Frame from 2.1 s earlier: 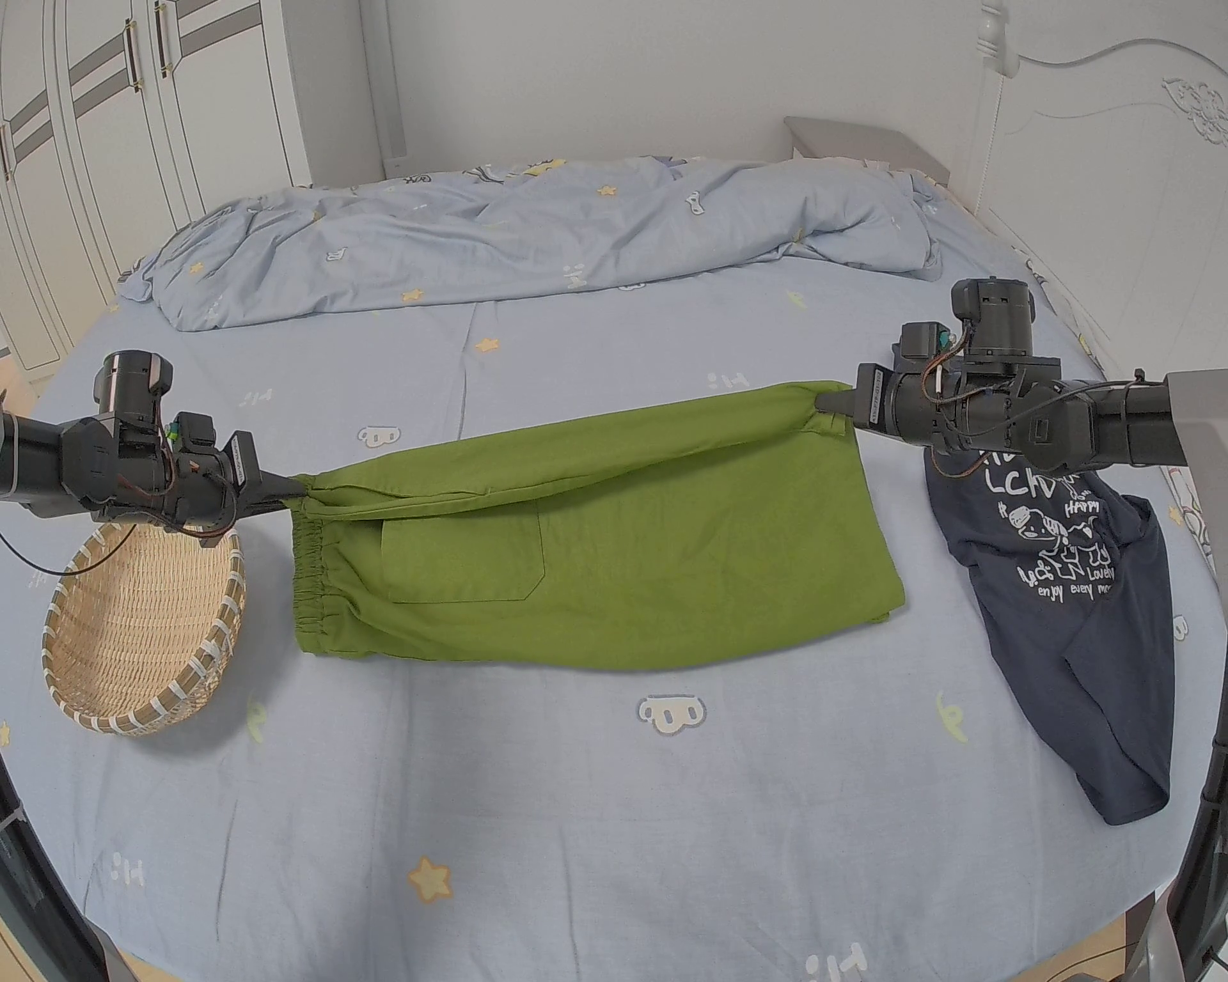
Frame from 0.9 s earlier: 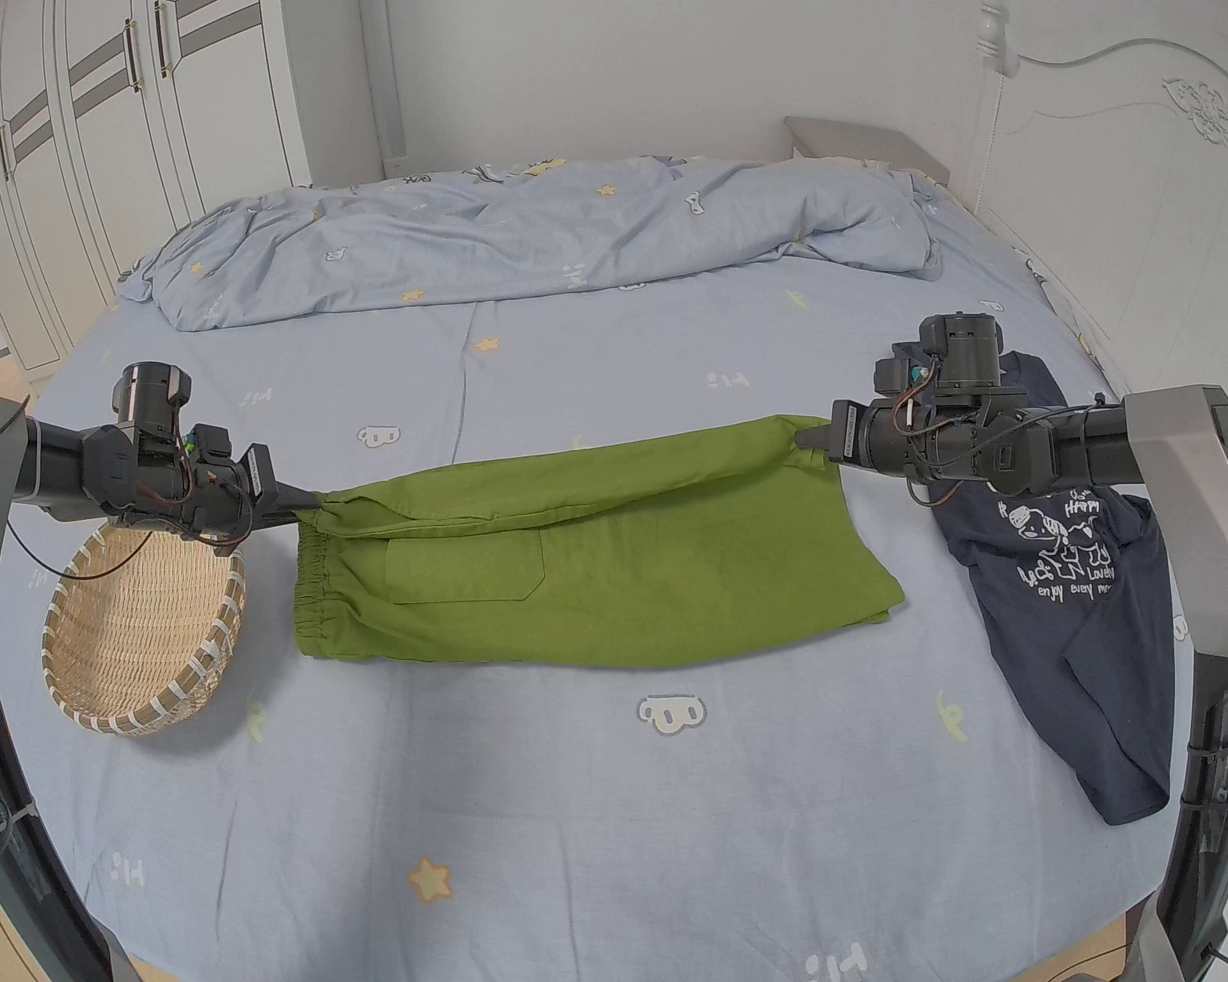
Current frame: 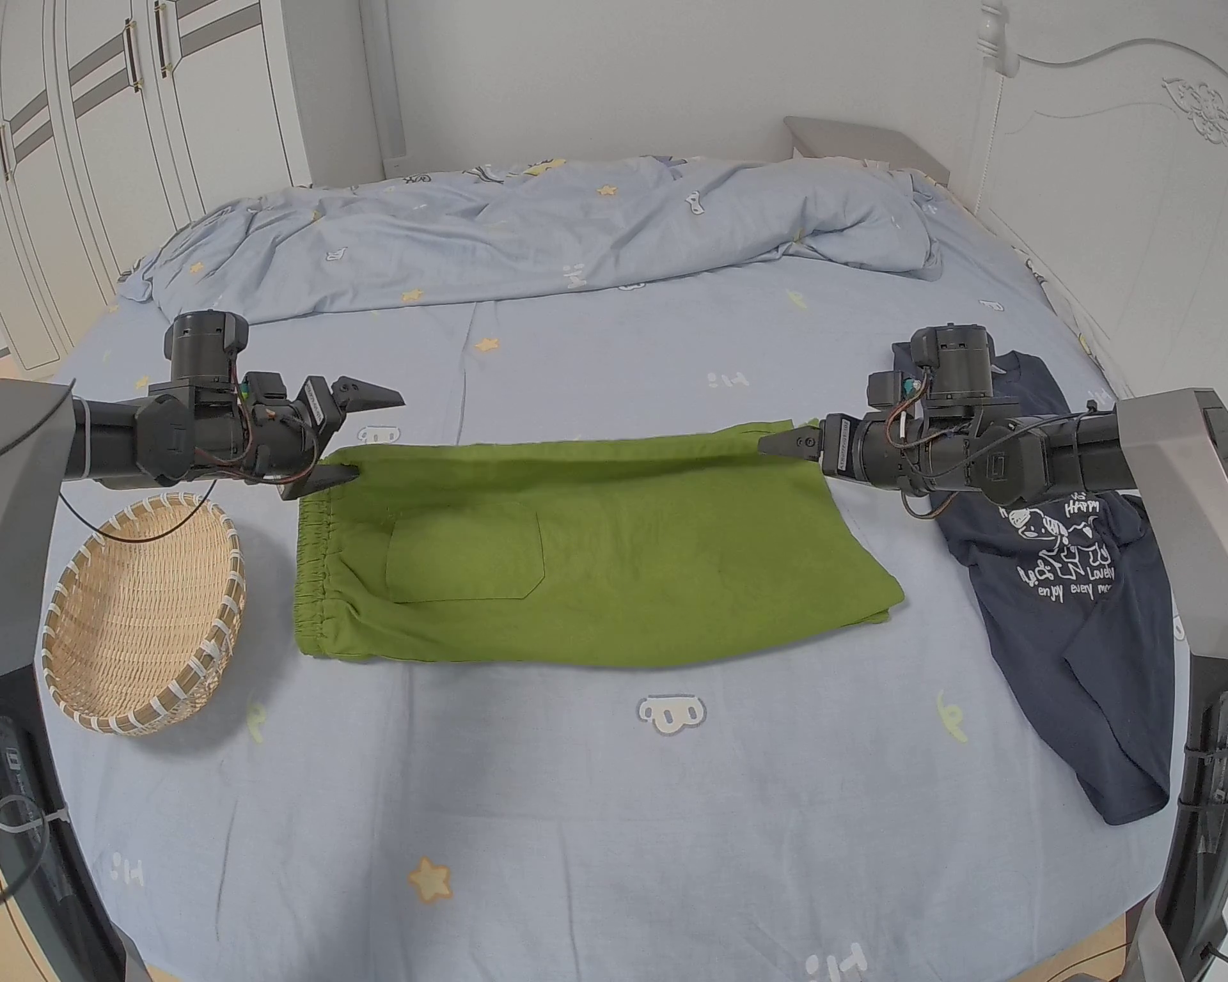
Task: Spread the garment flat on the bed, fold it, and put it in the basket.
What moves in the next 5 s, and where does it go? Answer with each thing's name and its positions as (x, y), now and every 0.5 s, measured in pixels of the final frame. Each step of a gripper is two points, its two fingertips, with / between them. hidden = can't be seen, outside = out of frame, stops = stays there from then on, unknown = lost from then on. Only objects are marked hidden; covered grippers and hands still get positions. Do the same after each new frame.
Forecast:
robot's left gripper: (356, 464)/(399, 399) (350, 465)/(387, 398) (314, 507)/(361, 452) (298, 547)/(350, 506) (307, 571)/(369, 543) (334, 578)/(388, 540) (339, 571)/(369, 542) (346, 556)/(353, 549) stops
robot's right gripper: (763, 446)/(825, 462) (784, 456)/(846, 474) (830, 462)/(888, 490) (856, 475)/(911, 507) (852, 478)/(908, 509) (851, 480)/(907, 511) (853, 479)/(908, 511) (859, 517)/(914, 551) (830, 541)/(879, 577) (824, 566)/(856, 590) (847, 579)/(852, 583)

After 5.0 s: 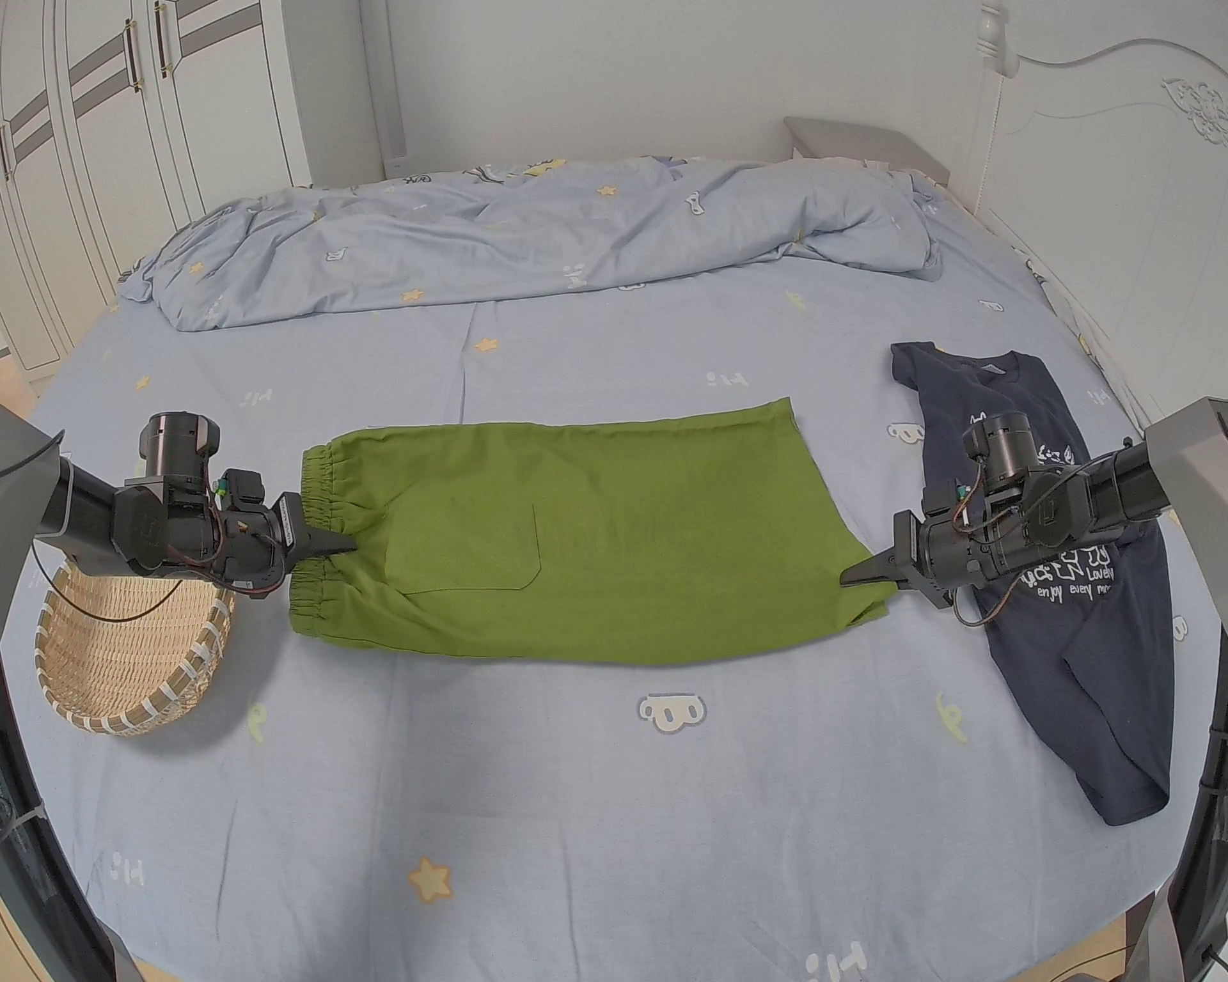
green shorts: (587, 537) (590, 602) (593, 676) (590, 769) (555, 778) (498, 765) (468, 753) (521, 778) (603, 784) (638, 791) (650, 801)
robot's left gripper: (344, 548)/(351, 541) (338, 565)/(346, 559) (311, 685)/(318, 680) (286, 754)/(294, 751) (282, 770)/(290, 768) (186, 692)/(194, 687) (162, 648)/(172, 643) (312, 697)/(331, 695) (526, 711)/(553, 708) (684, 728)/(715, 723) (690, 740)/(840, 692)
robot's right gripper: (847, 579)/(852, 583) (879, 580)/(884, 585) (911, 709)/(916, 713) (928, 823)/(933, 825) (900, 834)/(949, 844) (902, 827)/(950, 838) (902, 826)/(950, 837) (903, 823)/(953, 833) (905, 817)/(955, 829) stops

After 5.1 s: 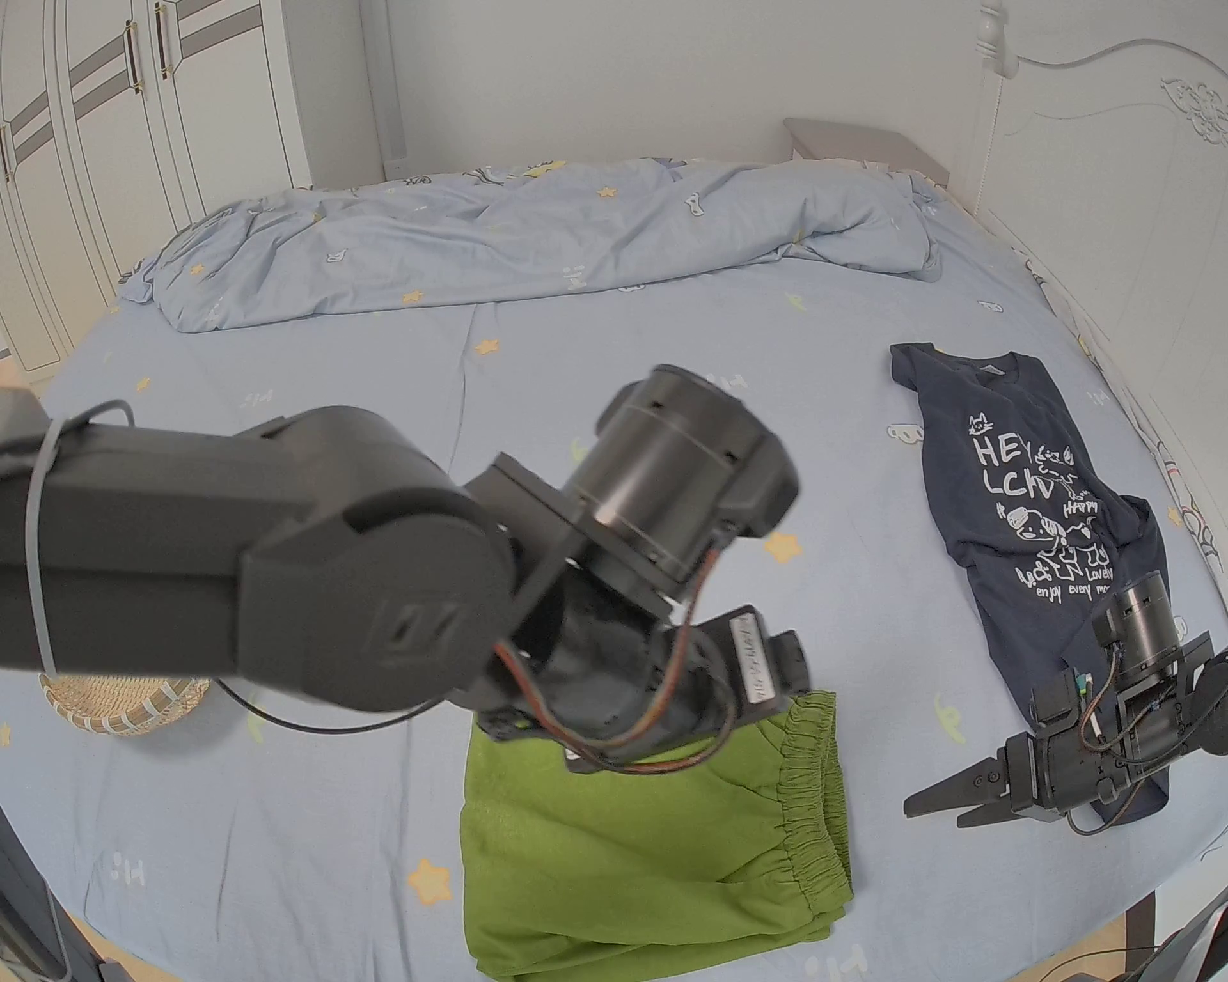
green shorts: (652, 804) (652, 804) (652, 804) (652, 804) (656, 800) (609, 790) (505, 760) (428, 731) (435, 730) (472, 748) (377, 619)
robot's left gripper: (662, 733)/(807, 682) (470, 741)/(569, 688) (431, 804)/(490, 779) (504, 820)/(564, 803) (553, 806)/(611, 783) (537, 778)/(544, 774) (428, 735)/(435, 729) (374, 688)/(381, 683) (377, 692)/(384, 687) (420, 740)/(431, 740) (366, 626)/(377, 630)
robot's right gripper: (908, 809)/(960, 821) (916, 662)/(963, 694) (948, 595)/(988, 637) (962, 584)/(999, 627) (961, 587)/(998, 629) (960, 591)/(997, 633) (958, 594)/(995, 635) (954, 600)/(991, 640) (953, 604)/(990, 643) (952, 605)/(990, 644) (945, 614)/(990, 649)

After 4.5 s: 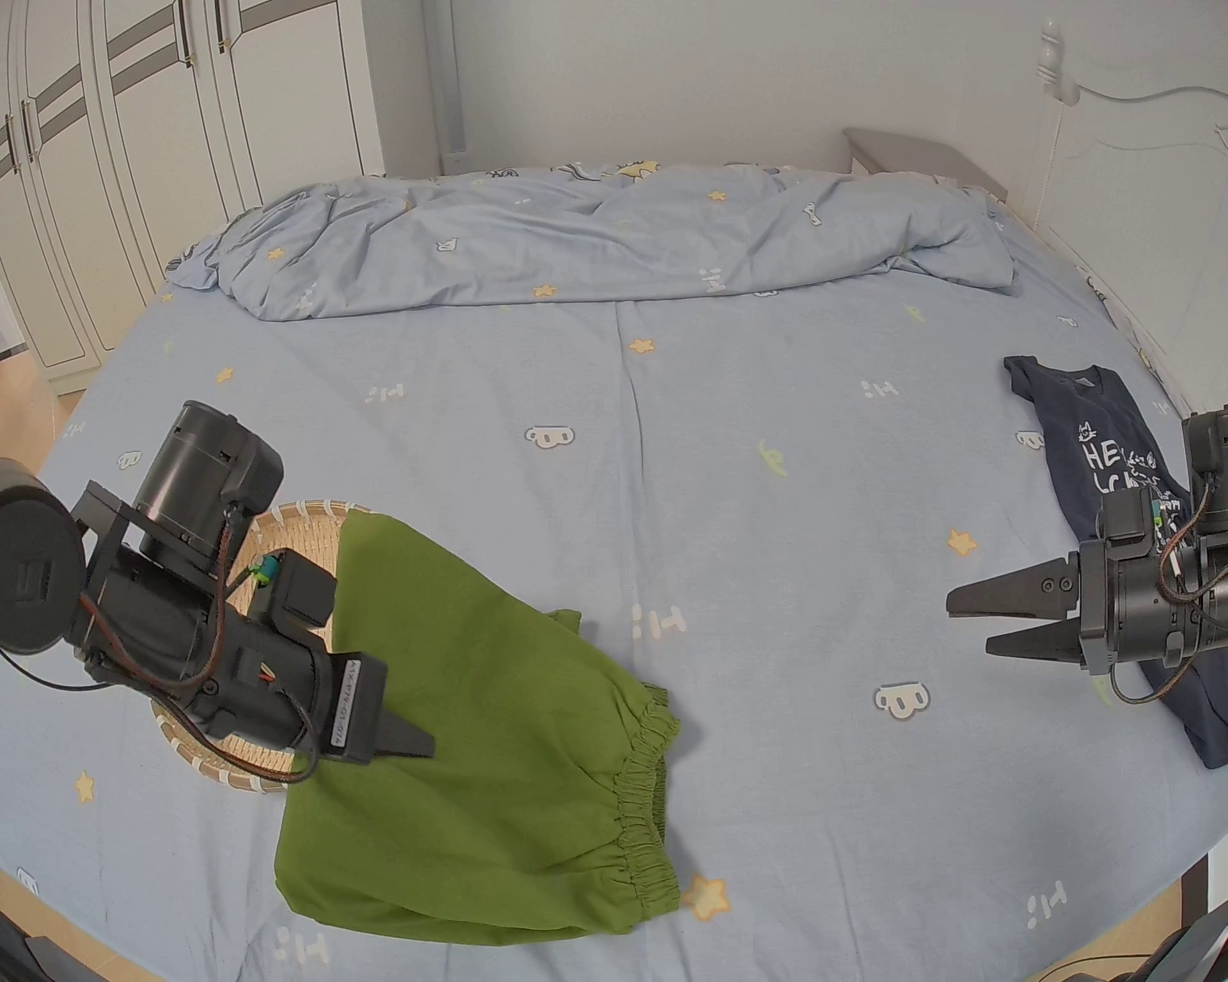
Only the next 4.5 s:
green shorts: (472, 748) (377, 619) (312, 562) (308, 613) (291, 632) stops
robot's left gripper: (420, 740)/(431, 740) (366, 626)/(377, 630) (236, 495)/(244, 495) (248, 572)/(255, 569) (240, 620)/(248, 617) (183, 587)/(254, 566) (98, 641)/(170, 646) (86, 846)/(168, 919) (90, 867)/(181, 939) (48, 817)/(135, 865)
robot's right gripper: (952, 605)/(990, 644) (945, 614)/(990, 649) (935, 626)/(982, 658) (938, 626)/(985, 658) (938, 630)/(985, 662) (938, 631)/(986, 661) (1025, 695)/(1071, 682) (1132, 871)/(1173, 815) (1155, 828)/(1207, 784) (1135, 826)/(1203, 785)

